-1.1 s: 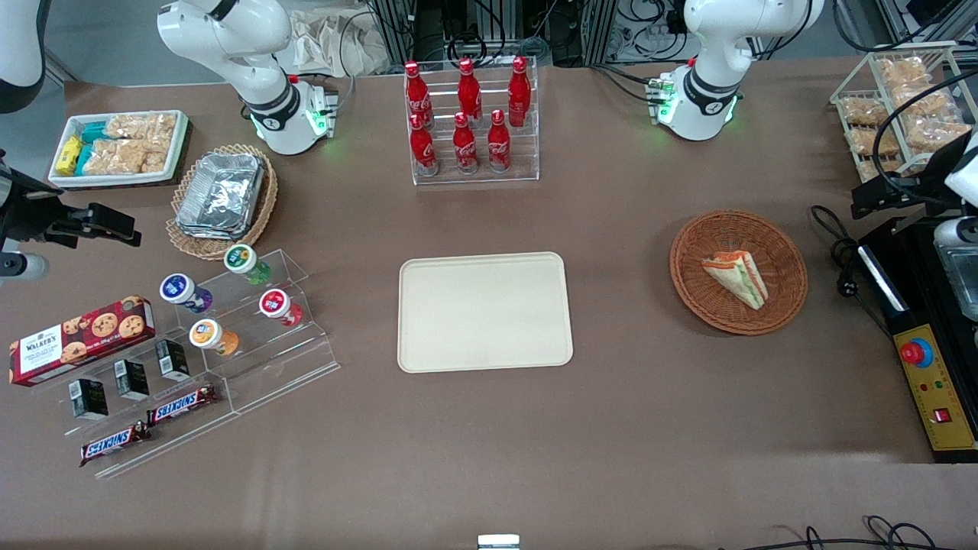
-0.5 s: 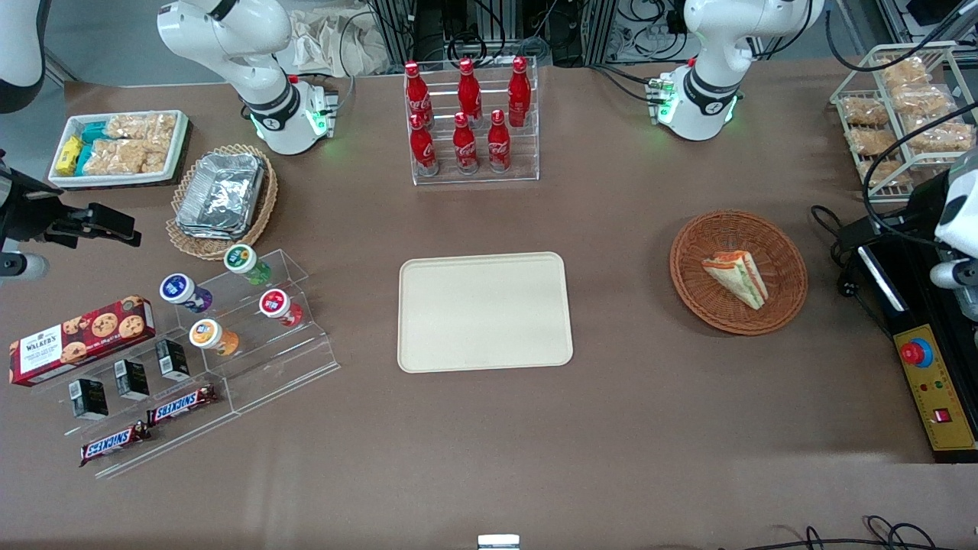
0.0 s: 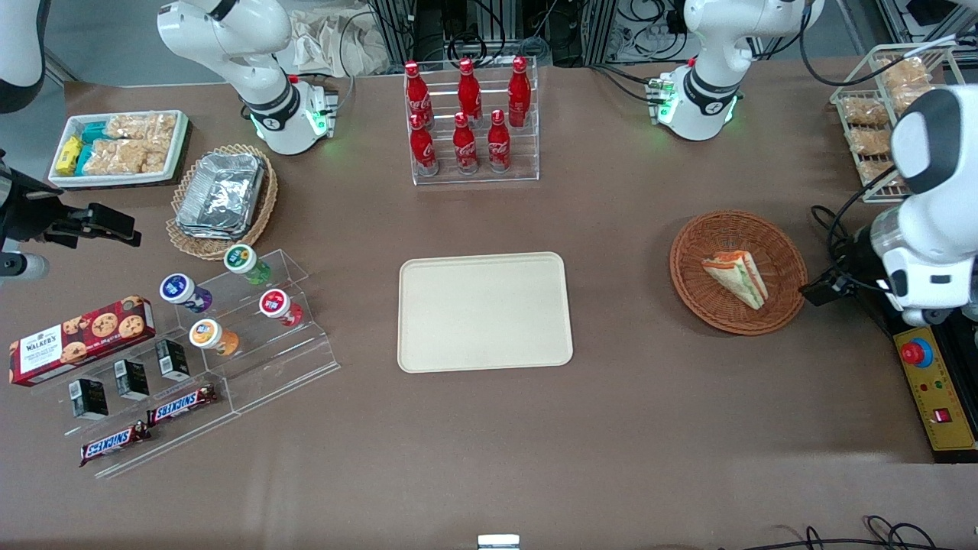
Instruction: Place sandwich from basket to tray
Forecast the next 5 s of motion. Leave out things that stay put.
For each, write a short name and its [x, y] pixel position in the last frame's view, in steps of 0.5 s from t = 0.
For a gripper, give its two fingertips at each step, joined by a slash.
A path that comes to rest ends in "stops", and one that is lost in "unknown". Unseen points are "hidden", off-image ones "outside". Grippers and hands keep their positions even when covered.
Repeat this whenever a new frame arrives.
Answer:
triangular sandwich: [737, 277] [737, 277] [737, 277] [743, 273] [754, 268] [765, 262] [780, 254] [729, 251] [638, 270] [590, 297] [558, 307]
gripper: [808, 294]/[841, 257] [762, 296]/[785, 261] [746, 289]/[768, 256] [733, 279]/[754, 247] [730, 274]/[743, 255] [741, 262]/[749, 253] [790, 246]/[801, 237] [714, 225]/[728, 221] [629, 246]/[643, 245] [584, 276]/[596, 275] [554, 294]/[565, 293]

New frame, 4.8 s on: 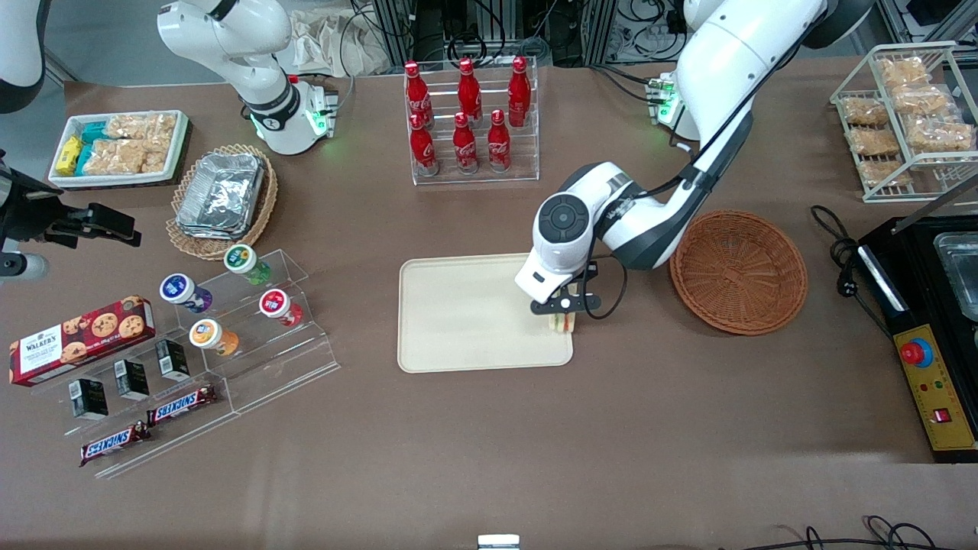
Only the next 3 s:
gripper: [556, 285]/[567, 284] [544, 302]/[555, 301] [533, 305]/[567, 302] [531, 308]/[573, 304] [546, 310]/[592, 300] [631, 311]/[681, 289] [765, 279]/[820, 258]

